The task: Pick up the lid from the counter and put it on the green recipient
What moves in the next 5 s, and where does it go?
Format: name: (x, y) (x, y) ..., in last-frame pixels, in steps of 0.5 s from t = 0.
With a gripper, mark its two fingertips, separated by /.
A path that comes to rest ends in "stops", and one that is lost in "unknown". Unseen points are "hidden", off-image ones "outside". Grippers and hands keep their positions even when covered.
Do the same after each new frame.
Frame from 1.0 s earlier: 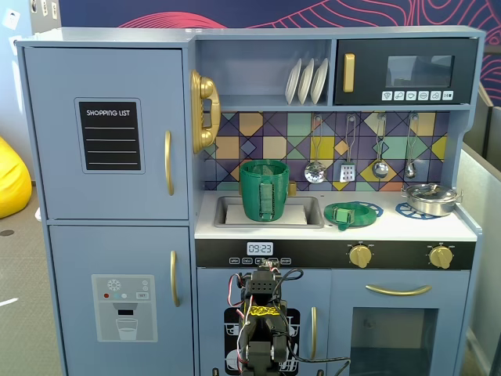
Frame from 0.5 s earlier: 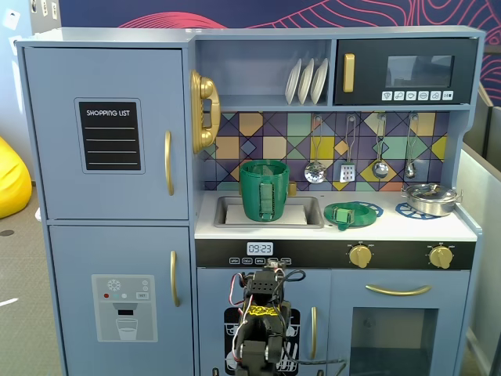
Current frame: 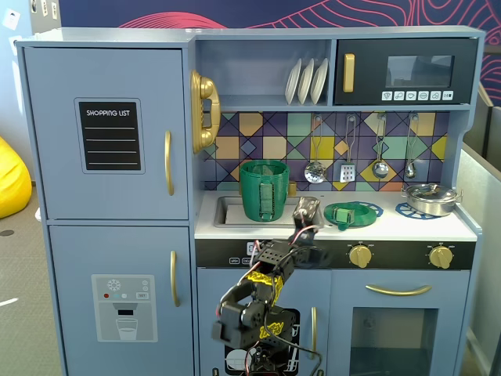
green lid with block handle: (350, 215) (350, 215) (350, 215) (344, 209) (314, 179) (285, 149) (276, 155) (268, 161) (263, 166) stops
black robot gripper: (305, 237)/(323, 243) (322, 218)/(350, 224) (333, 212)/(357, 216) (332, 206)/(349, 210) (306, 177)/(323, 179) (280, 147)/(297, 149) (272, 153)/(289, 155) (264, 159)/(281, 160) (259, 163)/(278, 164) (257, 164)/(280, 164) (261, 211)/(276, 211)

